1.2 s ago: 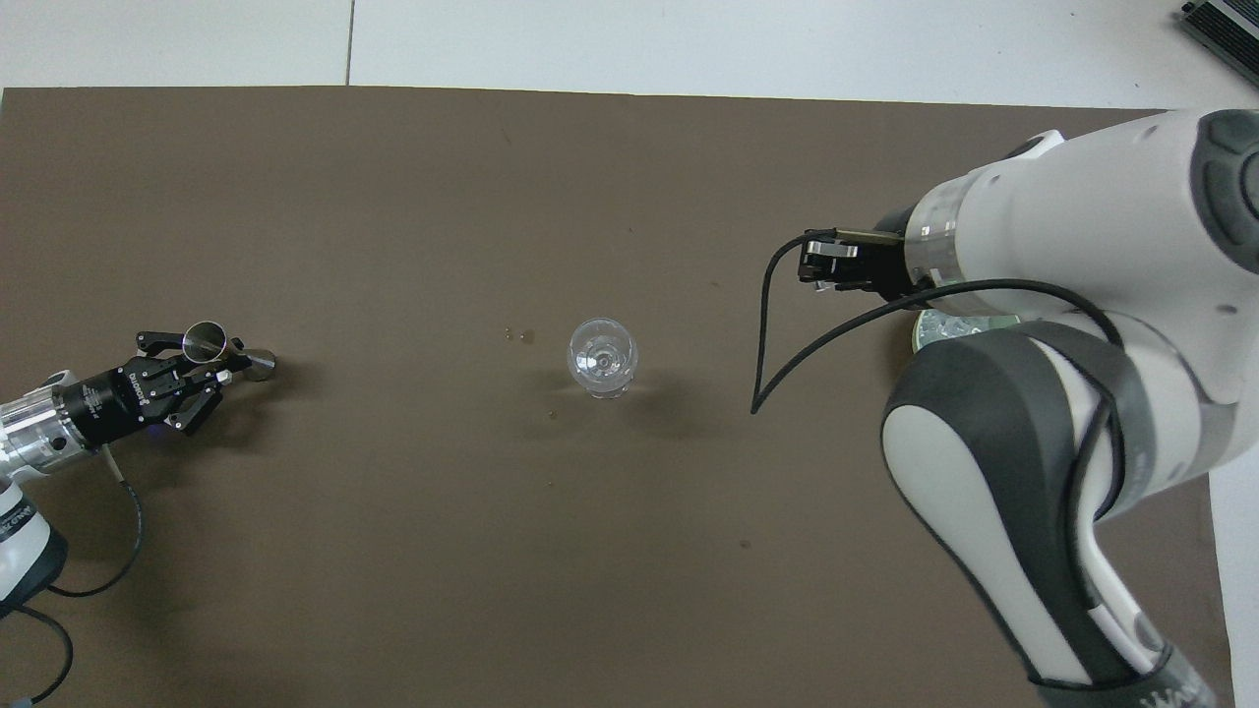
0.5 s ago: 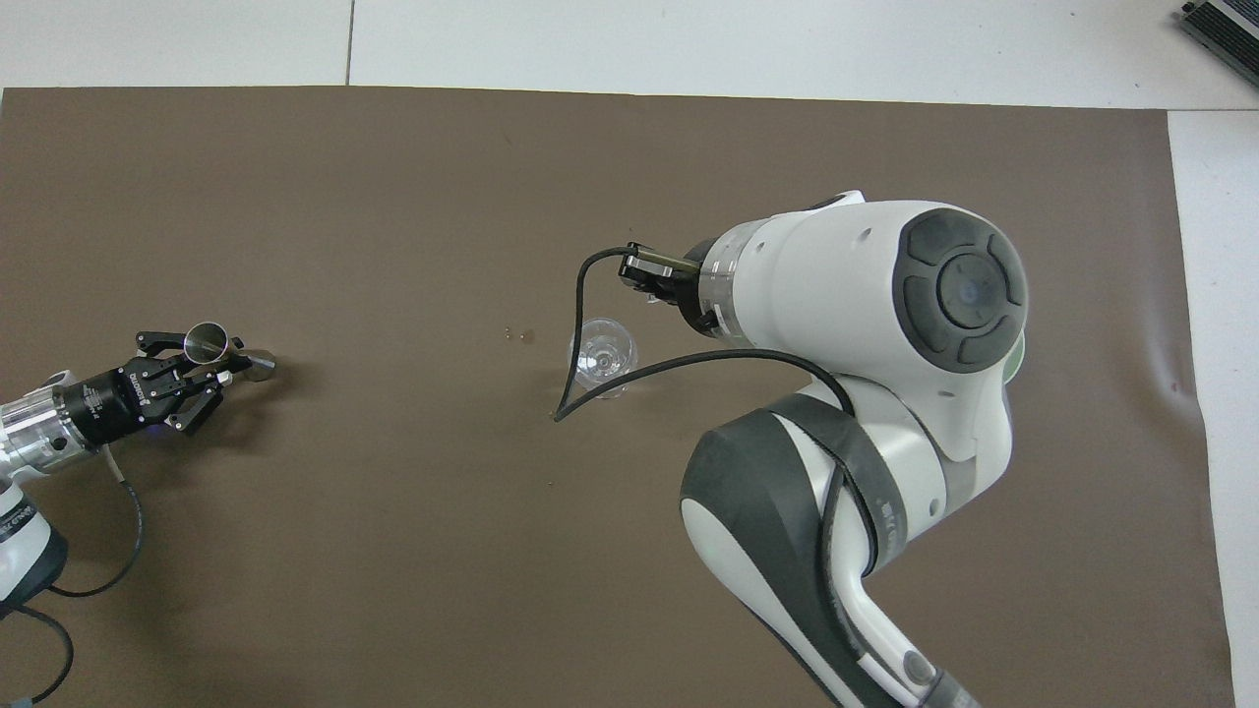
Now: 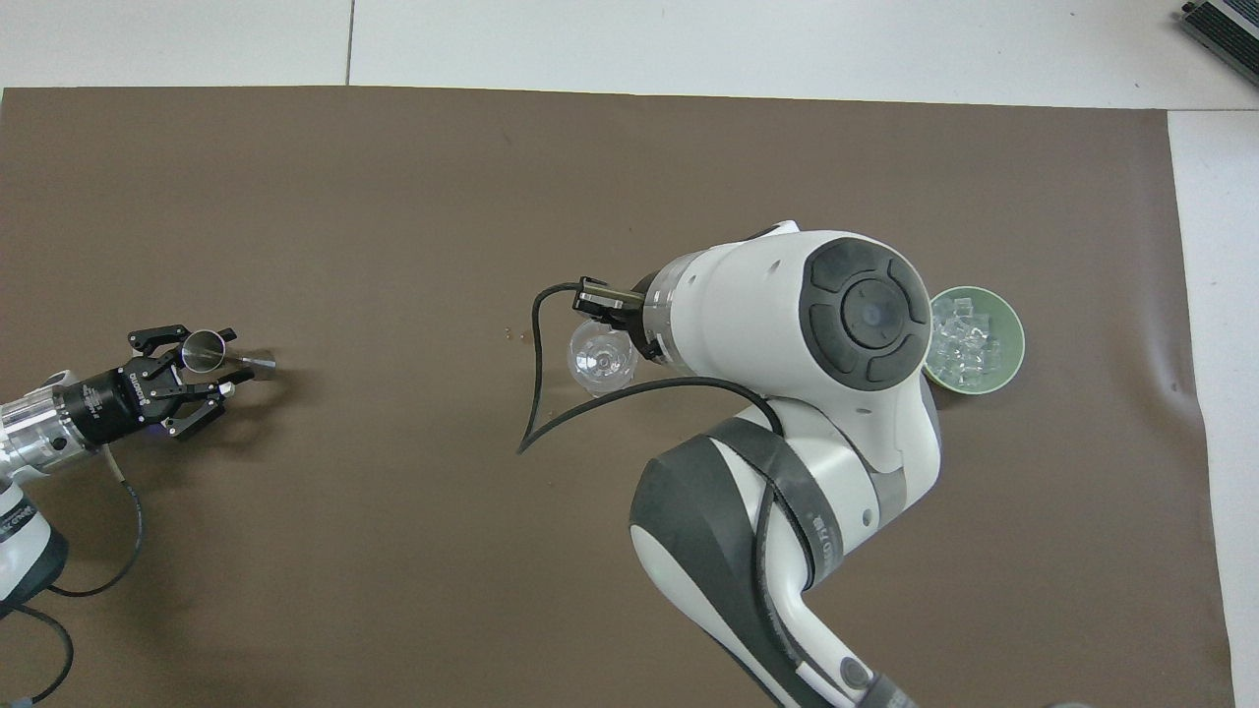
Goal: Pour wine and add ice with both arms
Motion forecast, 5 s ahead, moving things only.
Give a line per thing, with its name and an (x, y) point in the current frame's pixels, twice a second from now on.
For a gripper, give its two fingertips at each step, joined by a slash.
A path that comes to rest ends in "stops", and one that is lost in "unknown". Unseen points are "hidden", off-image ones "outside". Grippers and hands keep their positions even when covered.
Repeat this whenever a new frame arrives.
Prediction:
robot's left gripper: (235, 334)/(250, 365) (219, 324)/(247, 384) (217, 321)/(244, 383) (203, 314)/(232, 378) (179, 302)/(209, 369) (123, 267)/(158, 351) (100, 220)/(128, 321) (99, 207)/(102, 307) (109, 216)/(68, 298) (139, 244)/(56, 295) (149, 276)/(56, 313)
robot's right gripper: (635, 321)/(606, 312) (615, 336)/(586, 327) (607, 344)/(579, 336) (613, 345)/(573, 334) (655, 320)/(571, 298) (776, 263)/(687, 239) (943, 257)/(849, 232) (1085, 273)/(981, 254) (1174, 292)/(1065, 277) (1208, 308)/(1098, 297) (1220, 312)/(1110, 300)

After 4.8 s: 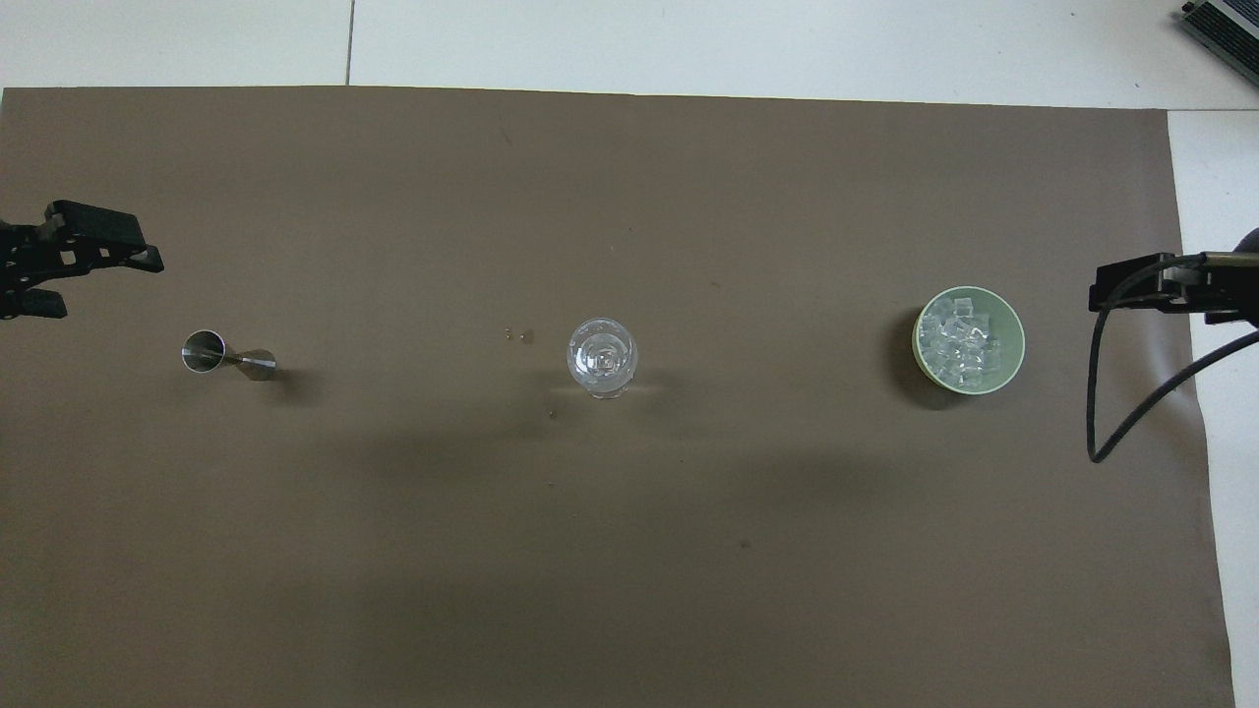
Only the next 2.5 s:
robot's left gripper: (153, 259)/(63, 302) (147, 293)/(51, 324) (173, 294)/(73, 318) stops
robot's right gripper: (1210, 309)/(1099, 298) (1224, 314)/(1114, 301) (1205, 343)/(1093, 334) (1210, 360)/(1097, 350) stops

